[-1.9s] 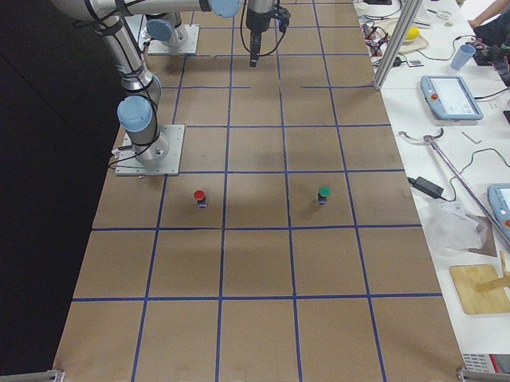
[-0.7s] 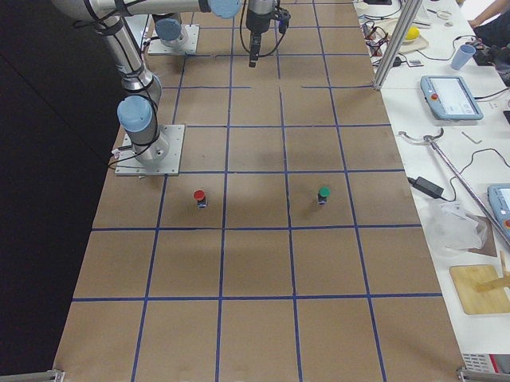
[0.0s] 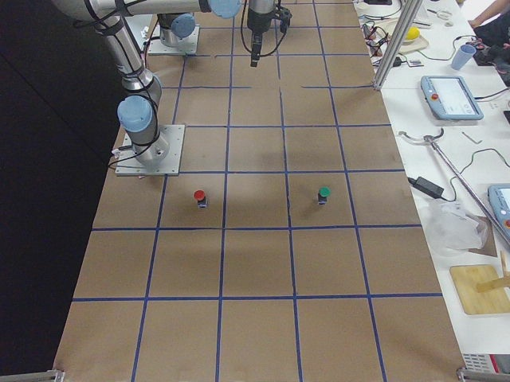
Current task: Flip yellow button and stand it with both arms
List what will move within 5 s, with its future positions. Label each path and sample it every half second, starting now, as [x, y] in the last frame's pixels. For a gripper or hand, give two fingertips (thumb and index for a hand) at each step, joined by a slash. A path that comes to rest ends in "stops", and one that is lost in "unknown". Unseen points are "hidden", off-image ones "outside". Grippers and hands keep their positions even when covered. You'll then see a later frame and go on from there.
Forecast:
yellow push button: hidden hidden hidden hidden hidden [275, 40] [272, 39] [266, 36] [261, 31] stops
robot's left gripper: outside/[261, 5] [255, 5]/[257, 12] [256, 10]/[259, 17] [258, 13]/[259, 17] [264, 17]/[264, 19] [273, 33]/[272, 31] [274, 37]/[273, 32] [265, 37]/[262, 31] [263, 31]/[260, 24] [263, 27]/[260, 20] [263, 26]/[260, 19]
robot's right gripper: [255, 51]/[254, 66] [256, 50]/[255, 66] [257, 49]/[256, 65] [257, 49]/[255, 65] [257, 49]/[255, 65] [260, 48]/[252, 63] [265, 39]/[249, 52] [272, 23]/[253, 36] [273, 25]/[252, 35] stops

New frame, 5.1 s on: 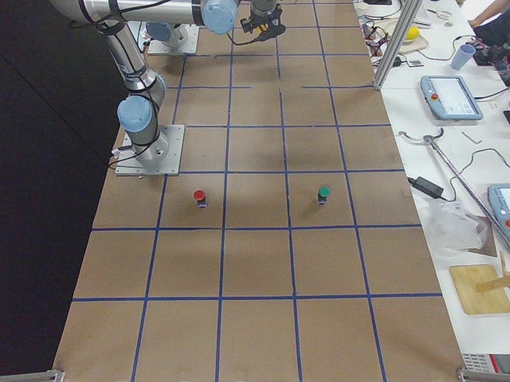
yellow push button: [261, 28] [261, 28] [261, 28] [261, 32] [260, 69] [260, 105] [261, 140] [260, 162] [258, 175] [257, 188] [257, 191]
robot's left gripper: [263, 26]/[260, 19] [262, 26]/[259, 19] [262, 28]/[258, 19] [266, 28]/[258, 9] [275, 20]/[270, 11] outside/[261, 3] outside outside outside outside outside
robot's right gripper: [269, 25]/[251, 32] [265, 26]/[256, 30] [266, 25]/[256, 29] [268, 29]/[259, 33] [267, 62]/[260, 70] [263, 108]/[259, 115] [266, 141]/[263, 147] [265, 163]/[261, 169] [265, 181]/[260, 186] [261, 187]/[253, 191] [258, 191]/[251, 194]

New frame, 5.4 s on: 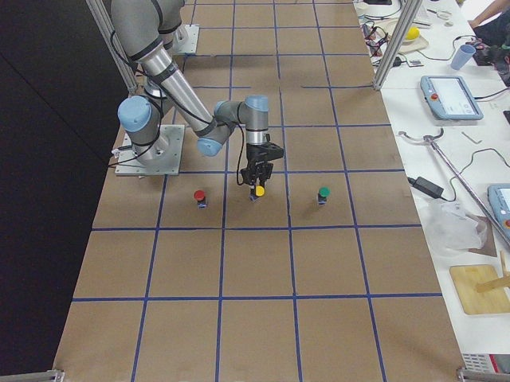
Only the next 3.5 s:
human hand: outside [470, 8]/[465, 6] [460, 11]/[455, 9] [443, 15]/[439, 13] [446, 11]/[442, 9] stops
robot's right gripper: [261, 193]/[253, 195] [263, 195]/[256, 197] [268, 189]/[256, 195] [268, 179]/[253, 187] [262, 159]/[249, 170] [259, 118]/[248, 133] [259, 76]/[254, 92] [245, 54]/[244, 70]

